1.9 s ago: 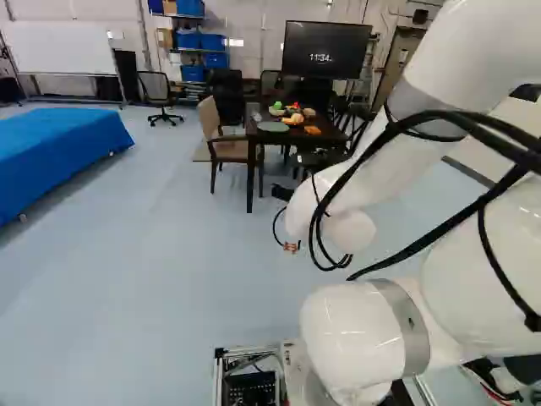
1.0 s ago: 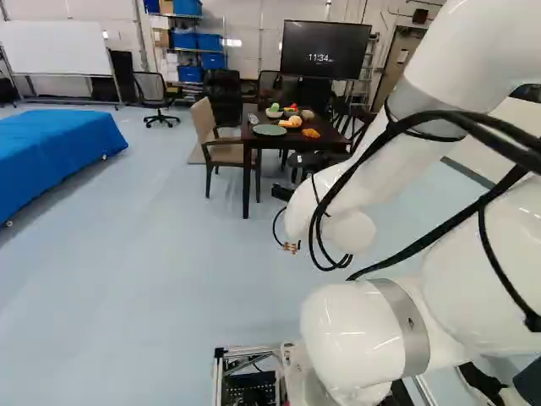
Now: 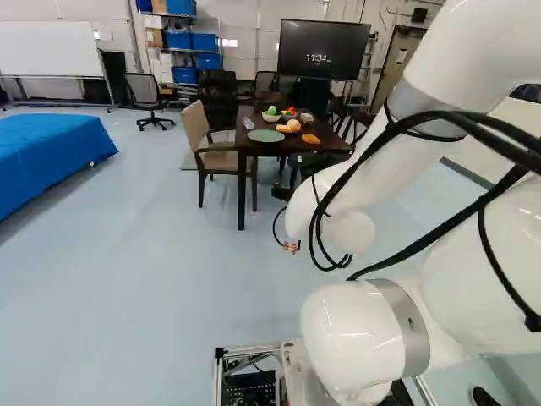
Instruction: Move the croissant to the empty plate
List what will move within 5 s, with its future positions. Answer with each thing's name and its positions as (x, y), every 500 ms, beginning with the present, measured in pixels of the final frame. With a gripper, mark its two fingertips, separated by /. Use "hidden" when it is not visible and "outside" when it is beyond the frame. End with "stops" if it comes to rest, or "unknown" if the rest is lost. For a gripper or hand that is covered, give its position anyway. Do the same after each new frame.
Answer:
golden croissant: (310, 140) (311, 143) (311, 147) (310, 150) (310, 155) (310, 159) (310, 165) (311, 171) (311, 177) (312, 184) (312, 185)

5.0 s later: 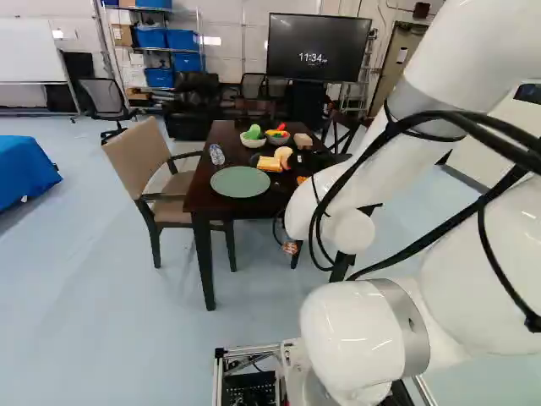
robot's right gripper: (279, 186)/(316, 186) (281, 179)/(317, 179) (284, 168)/(319, 169) (284, 165)/(318, 166) (281, 167)/(314, 165) (284, 170)/(315, 167) (294, 179)/(327, 174) (302, 182)/(334, 175) (307, 183)/(339, 174) (306, 183)/(337, 173) (304, 181)/(334, 171)

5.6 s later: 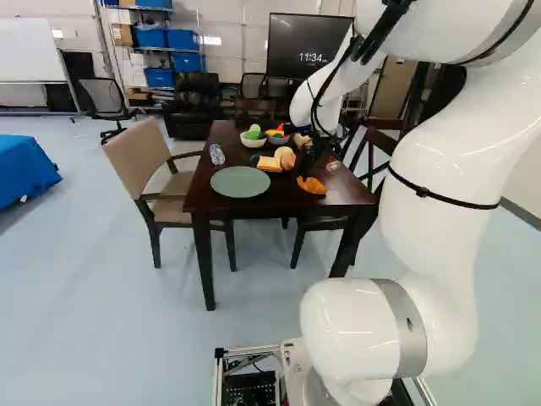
robot's right gripper: (306, 183)/(332, 168) (309, 185)/(329, 166) (307, 185)/(328, 167) (304, 184)/(327, 168) (302, 181)/(326, 168) (298, 180)/(324, 169) (297, 183)/(323, 173) (297, 187)/(322, 177) (298, 186)/(324, 176) stops

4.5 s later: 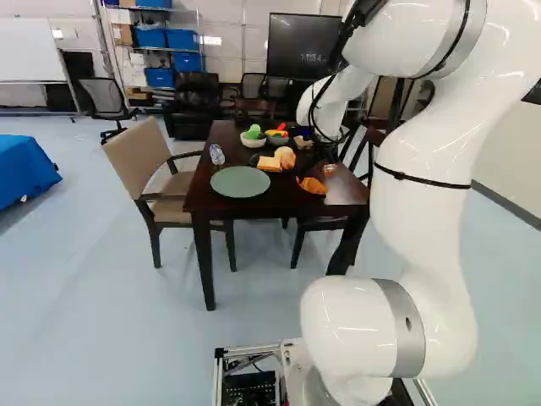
golden croissant: (312, 185) (312, 185) (312, 185) (315, 185) (316, 185) (317, 180) (319, 173) (313, 165) (302, 160) (288, 159) (275, 158)
robot's right gripper: (301, 186)/(327, 176) (302, 186)/(327, 176) (304, 186)/(324, 179) (307, 186)/(321, 181) (308, 186)/(320, 181) (309, 181)/(321, 176) (310, 173)/(323, 168) (304, 165)/(317, 159) (293, 160)/(306, 153) (280, 160)/(293, 153) (267, 160)/(279, 153)

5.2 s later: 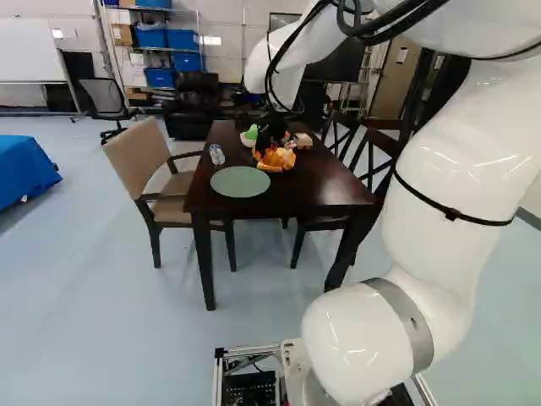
golden croissant: (270, 158) (261, 158) (257, 158) (254, 162) (251, 169) (249, 175) (248, 179) stops
robot's right gripper: (262, 160)/(274, 152) (251, 160)/(262, 152) (249, 160)/(260, 152) (247, 164)/(258, 156) (244, 171)/(255, 163) (242, 178)/(253, 170) (241, 182)/(254, 172) (237, 183)/(258, 167) (236, 176)/(259, 160) (243, 170)/(266, 154) (255, 166)/(280, 149)

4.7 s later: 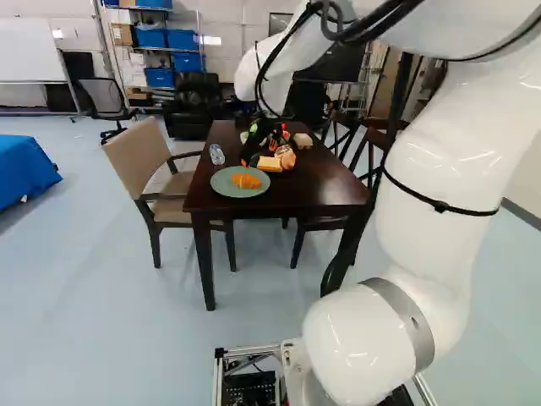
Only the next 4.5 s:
robot's right gripper: (248, 168)/(272, 152) (260, 167)/(286, 151) (274, 172)/(301, 155) (288, 176)/(317, 160) (299, 180)/(330, 164) (298, 180)/(328, 165) (294, 181)/(326, 167) (290, 183)/(322, 170) (285, 184)/(318, 174) (281, 185)/(316, 179)

